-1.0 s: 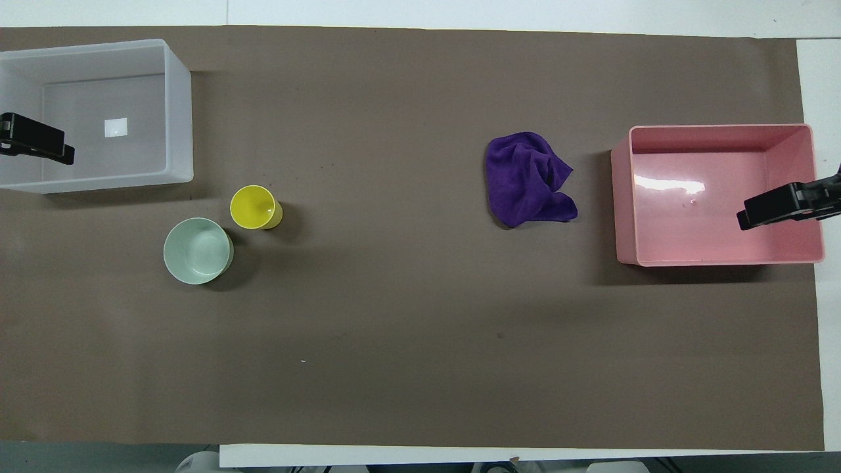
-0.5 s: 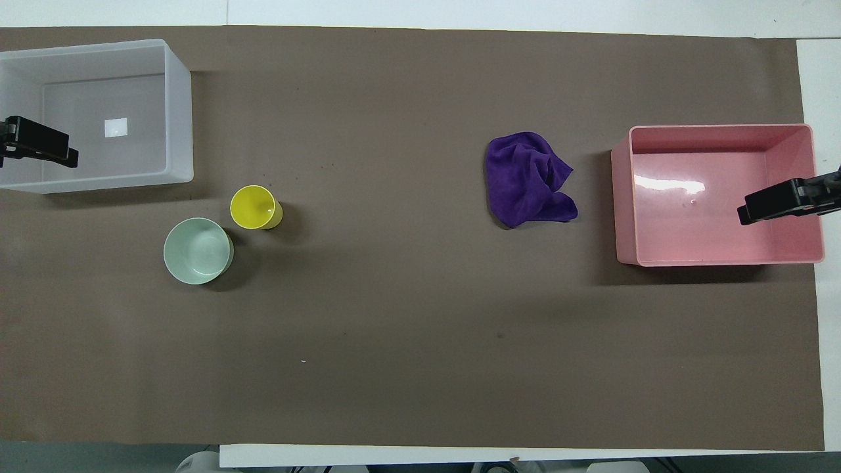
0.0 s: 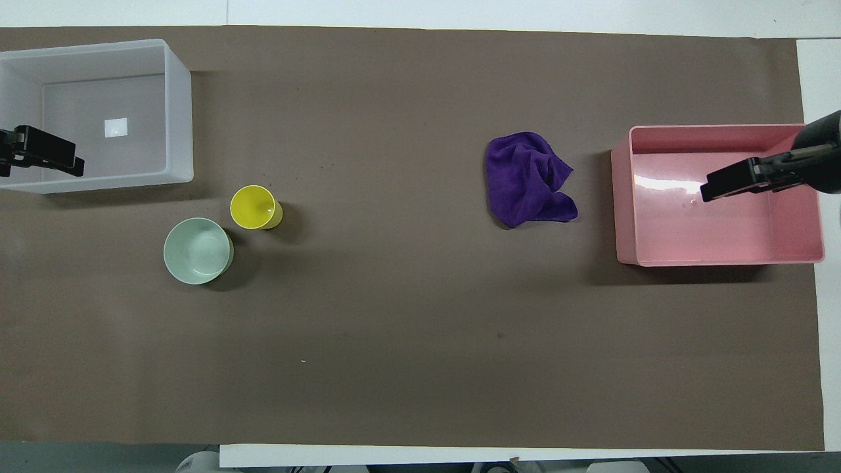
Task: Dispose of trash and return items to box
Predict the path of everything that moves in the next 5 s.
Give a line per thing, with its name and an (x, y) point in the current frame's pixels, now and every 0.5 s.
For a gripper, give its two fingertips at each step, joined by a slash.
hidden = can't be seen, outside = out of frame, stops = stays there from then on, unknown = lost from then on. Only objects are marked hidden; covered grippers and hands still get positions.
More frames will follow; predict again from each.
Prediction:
pale green bowl: (198, 251) (198, 251) (198, 251) (201, 250) (194, 237) (159, 192) (117, 117) (126, 113) (129, 119) stops
purple cloth: (528, 180) (528, 180) (528, 180) (528, 180) (535, 178) (556, 173) (602, 169) (696, 177) (744, 197) (721, 205) (707, 210)
robot's left gripper: (74, 167)/(5, 168) (141, 182)/(78, 189) (174, 247)/(124, 257) (196, 259)/(155, 270) (186, 245)/(184, 245) (110, 204)/(109, 204) (90, 126)/(88, 126) (103, 121)/(89, 126) (91, 105)/(38, 122) (233, 186)/(182, 197) (251, 216)/(219, 225)
robot's right gripper: (765, 188)/(701, 196) (636, 162)/(581, 171) (572, 166)/(525, 174) (545, 176)/(504, 181) (530, 189)/(525, 189) (559, 177)/(557, 177) (603, 177)/(601, 178) (721, 183)/(718, 182) (752, 207)/(750, 207) (721, 213)/(719, 213) (742, 217)/(714, 215)

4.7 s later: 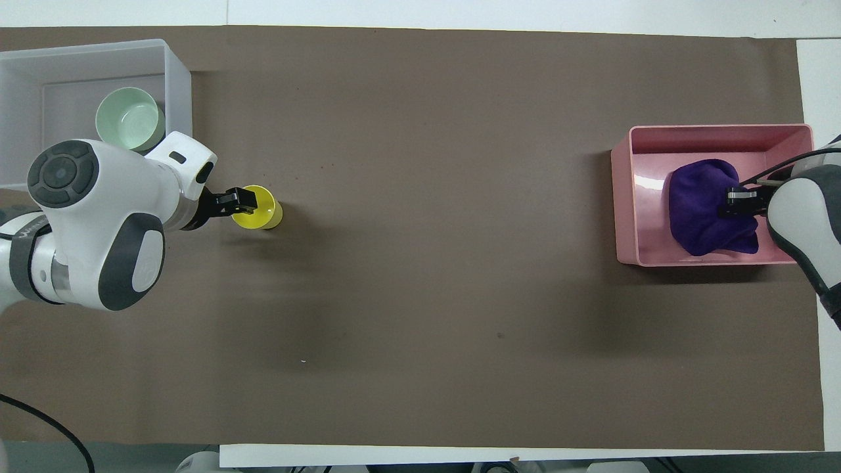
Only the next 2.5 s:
yellow cup: (256, 208) (254, 204) (152, 151) (81, 107) (116, 112) (124, 117)
robot's left gripper: (246, 206)/(199, 217) (242, 217)/(230, 221) (151, 141)/(149, 141) (42, 117)/(41, 118) (99, 123)/(98, 124) (82, 102)/(45, 126)
robot's right gripper: (722, 216)/(715, 216) (761, 215)/(717, 211) (796, 204)/(742, 203) (817, 210)/(752, 213) (823, 223)/(753, 227) (805, 222)/(736, 229)

